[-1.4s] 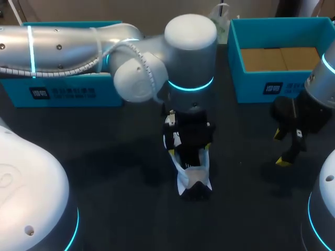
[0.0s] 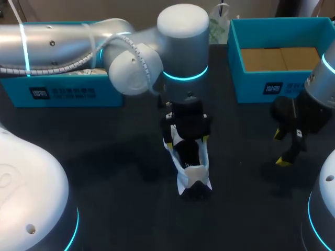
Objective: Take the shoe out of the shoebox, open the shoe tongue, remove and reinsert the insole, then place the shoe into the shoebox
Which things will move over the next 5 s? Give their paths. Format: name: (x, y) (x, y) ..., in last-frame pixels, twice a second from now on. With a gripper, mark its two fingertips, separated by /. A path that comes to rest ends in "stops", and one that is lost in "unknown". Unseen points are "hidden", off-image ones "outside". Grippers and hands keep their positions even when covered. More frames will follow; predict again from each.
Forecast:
robot's left gripper: (200, 140)/(173, 146) (199, 133)/(172, 139) (193, 118)/(165, 124) (184, 120)/(175, 121) (188, 144)/(177, 146) (191, 144)/(181, 145) (193, 139)/(182, 142) (195, 129)/(167, 139) (191, 131)/(169, 148) (189, 142)/(181, 167) (189, 154)/(194, 181)

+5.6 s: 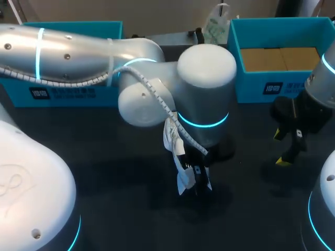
white sneaker with beige toe: (187, 156) (187, 156) (187, 156) (186, 152) (180, 137) (167, 116) (153, 91) (139, 62) (120, 37) (102, 19) (93, 13)
robot's left gripper: (192, 165)/(199, 192) (193, 170)/(202, 196) (195, 177)/(201, 195) (196, 184)/(198, 189) (193, 173)/(194, 177) (176, 149)/(177, 153) (154, 122)/(155, 126) (133, 92)/(133, 95) (108, 61)/(107, 64) (91, 40)/(90, 43) (78, 30)/(77, 33)
robot's right gripper: (279, 164)/(277, 142) (279, 164)/(277, 142) (279, 164)/(277, 142) (279, 164)/(277, 142) (279, 164)/(277, 142) (279, 164)/(277, 142) (279, 164)/(277, 142) (292, 160)/(290, 139) stops

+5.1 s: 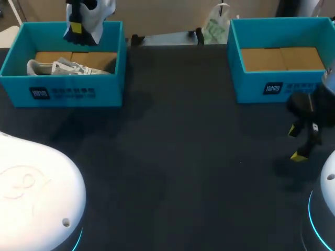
white sneaker with beige toe: (92, 12) (64, 6) (45, 3) (42, 3) (44, 4) (51, 8) (53, 14) (56, 24) (59, 34) (62, 33) (64, 31)
robot's left gripper: (79, 30)/(77, 32) (52, 23)/(51, 25) (25, 15)/(23, 17) (15, 14)/(12, 15) (6, 13)/(2, 14) (5, 14)/(0, 14) (7, 12)/(2, 12) (15, 24)/(10, 24) (17, 32)/(12, 31) (21, 31)/(17, 31) (24, 29)/(20, 29)

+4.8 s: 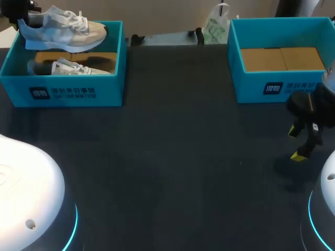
white sneaker with beige toe: (63, 30) (66, 32) (69, 38) (72, 41) (74, 44) (76, 46) (76, 49) stops
robot's left gripper: (21, 30)/(17, 29) (27, 30)/(23, 29) (30, 36)/(26, 35) (34, 41)/(30, 40) (38, 40)/(34, 39) (40, 42)/(36, 42) (41, 46)/(37, 46) (43, 49)/(40, 49) (46, 50)/(37, 49) (55, 45)/(32, 43) (48, 35)/(23, 35)

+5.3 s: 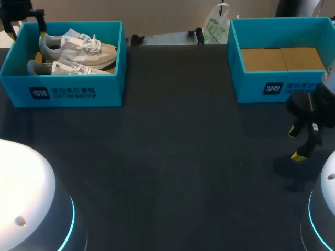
white sneaker with black logo: (69, 75) (69, 75) (69, 75) (69, 75) (69, 75) (69, 75) (69, 74) (67, 70) (65, 64) (60, 52) (58, 40)
robot's left gripper: (42, 39)/(17, 40) (43, 47)/(17, 47) (40, 58)/(14, 58) (42, 68)/(17, 69) (43, 75)/(20, 76) (40, 79)/(23, 79) (39, 82)/(27, 82) (33, 82)/(28, 81) (28, 68)/(23, 68) (19, 56)/(13, 56) (12, 41)/(6, 41)

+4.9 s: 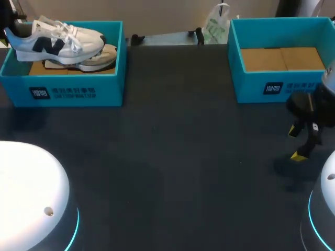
white sneaker with black logo: (57, 42) (63, 30) (82, 41) (97, 60) (118, 87) (141, 116) (161, 149) (178, 164) (190, 172) (198, 175) (202, 175)
robot's left gripper: (14, 45)/(8, 45) (16, 29)/(9, 30) (38, 45)/(31, 45) (43, 61)/(37, 61) (74, 100)/(68, 100) (88, 115)/(81, 115) (109, 140)/(103, 139) (123, 149)/(117, 148) (137, 158)/(132, 158) (149, 161)/(143, 160) (151, 162)/(146, 162)

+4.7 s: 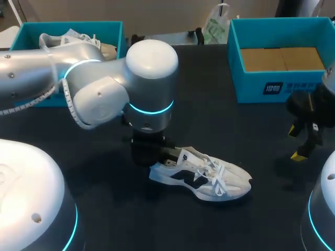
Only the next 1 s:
robot's left gripper: (150, 162)/(144, 161) (153, 163)/(147, 162) (158, 164)/(148, 163)

